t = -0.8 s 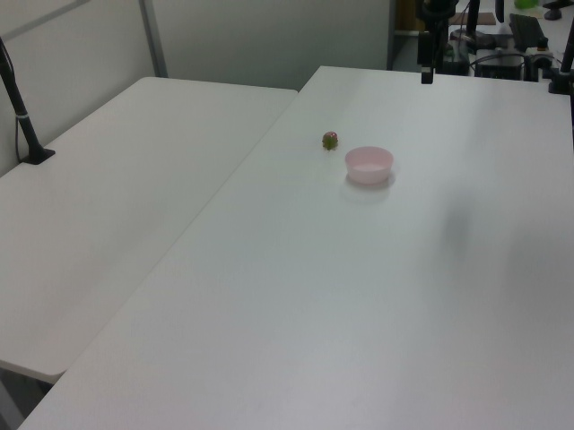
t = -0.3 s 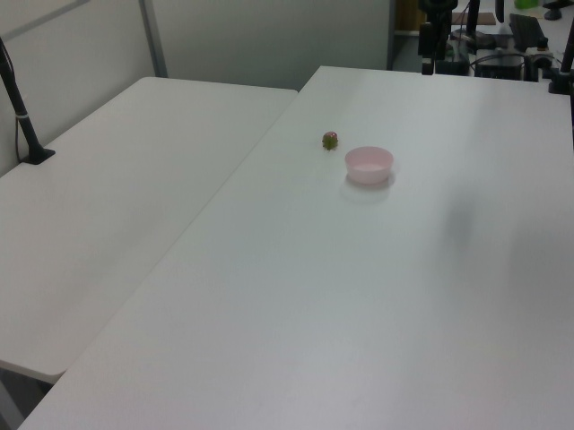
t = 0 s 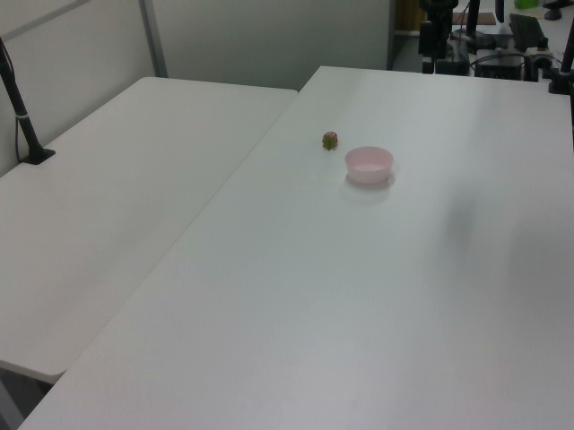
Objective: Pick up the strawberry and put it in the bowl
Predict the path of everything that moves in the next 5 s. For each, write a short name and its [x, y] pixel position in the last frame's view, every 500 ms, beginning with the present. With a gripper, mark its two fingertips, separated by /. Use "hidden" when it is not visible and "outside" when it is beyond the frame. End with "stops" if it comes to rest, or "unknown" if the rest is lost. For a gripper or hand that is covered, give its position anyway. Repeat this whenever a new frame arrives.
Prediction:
red strawberry: [330, 141] [330, 141] [330, 141] [330, 141] [330, 141] [330, 141] [330, 141] [334, 141] [336, 140] [334, 133] [331, 103]
gripper: [440, 59]/[429, 74] [408, 65]/[394, 80] [364, 81]/[346, 96] [348, 97]/[329, 112] [333, 118]/[312, 127] [336, 122]/[311, 125] [344, 129]/[317, 135] [344, 136]/[321, 143] [339, 137]/[324, 142] [334, 132]/[323, 136] [330, 104]/[318, 108]

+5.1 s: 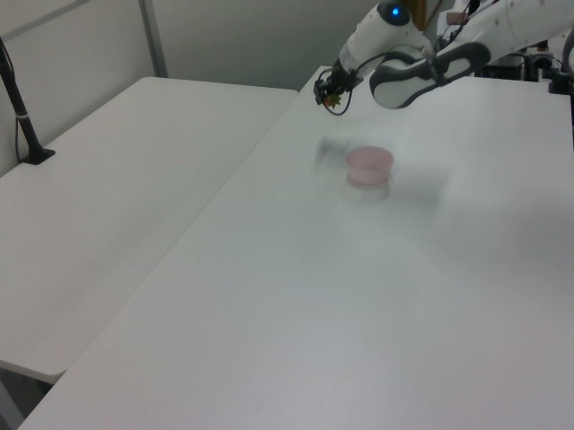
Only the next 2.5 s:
red strawberry: [331, 99] [357, 110] [371, 133] [375, 158] [368, 165] [368, 165]
gripper: [331, 100]/[319, 103] [355, 104]/[344, 108] [369, 134]/[359, 141] [379, 137]/[358, 151] [407, 115]/[388, 137] [448, 70]/[434, 91]

